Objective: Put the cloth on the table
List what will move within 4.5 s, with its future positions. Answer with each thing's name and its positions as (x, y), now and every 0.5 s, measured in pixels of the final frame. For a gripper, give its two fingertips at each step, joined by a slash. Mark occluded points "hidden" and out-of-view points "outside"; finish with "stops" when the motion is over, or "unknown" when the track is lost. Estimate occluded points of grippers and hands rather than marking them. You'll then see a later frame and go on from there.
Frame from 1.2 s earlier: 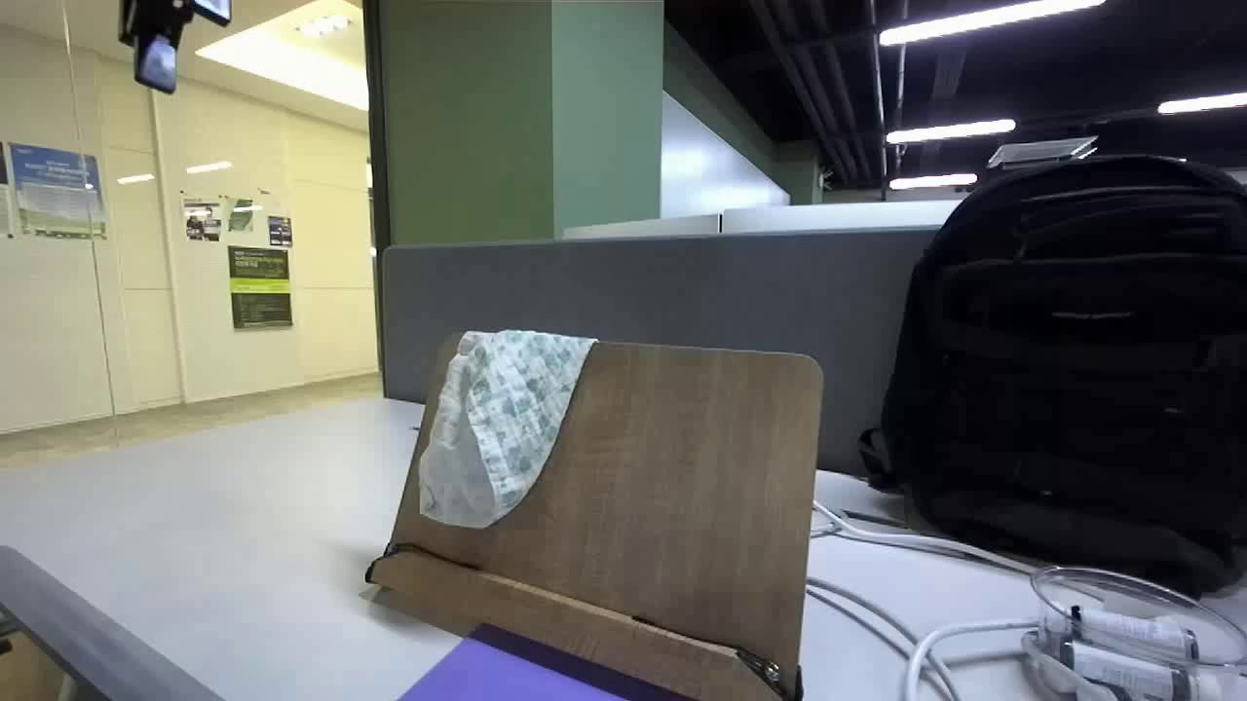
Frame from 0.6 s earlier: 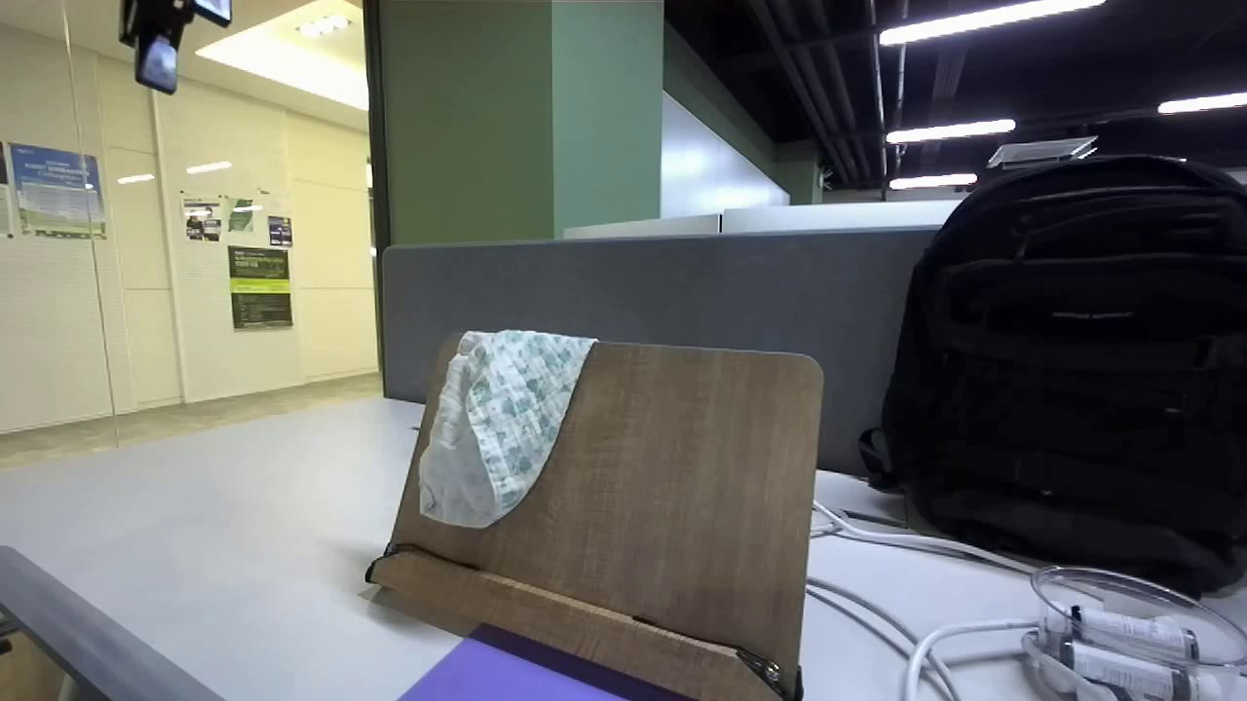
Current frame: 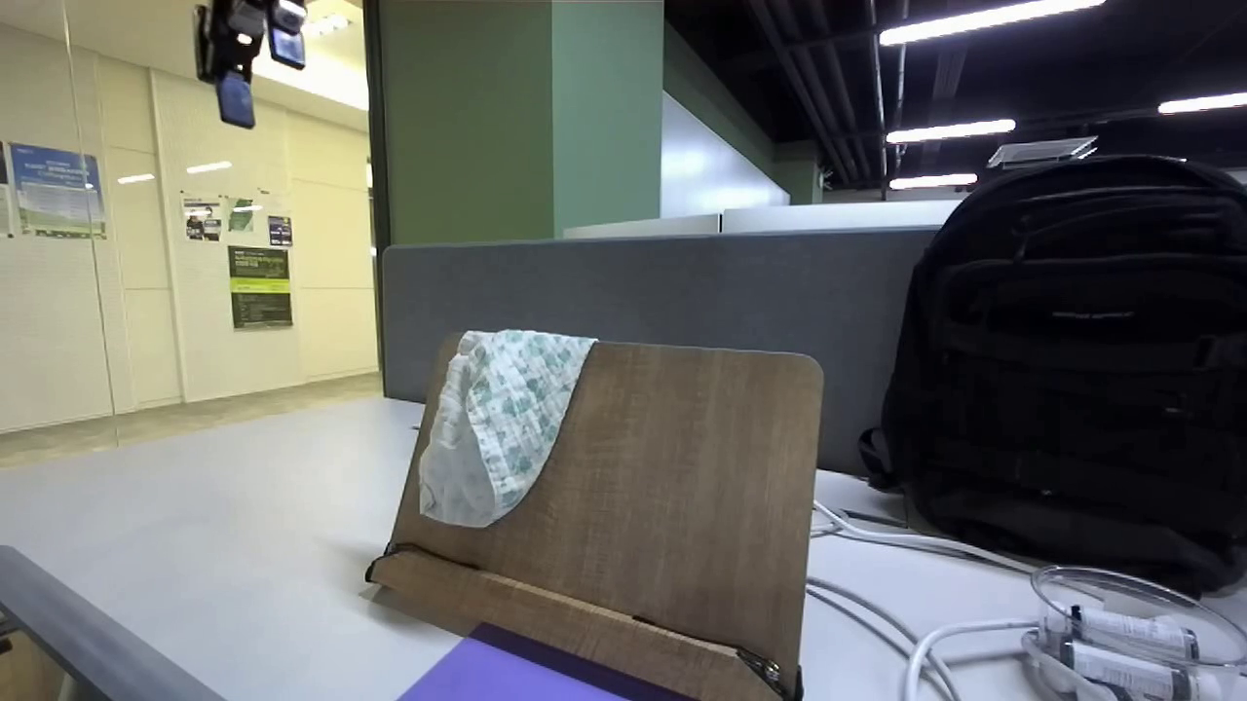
white cloth with green pattern: (497, 421) (497, 421) (497, 421) (497, 421) (497, 421) (484, 424) (450, 414) (402, 402) (360, 434) (332, 481)
gripper: (289, 69)/(240, 122) (401, 176)/(350, 206) (472, 245)/(398, 262) (517, 285)/(443, 299) (539, 330)/(468, 339) (511, 365)/(475, 368) (460, 359)/(456, 359) (405, 338)/(402, 338) (366, 384)/(364, 384) (339, 435)/(337, 435)

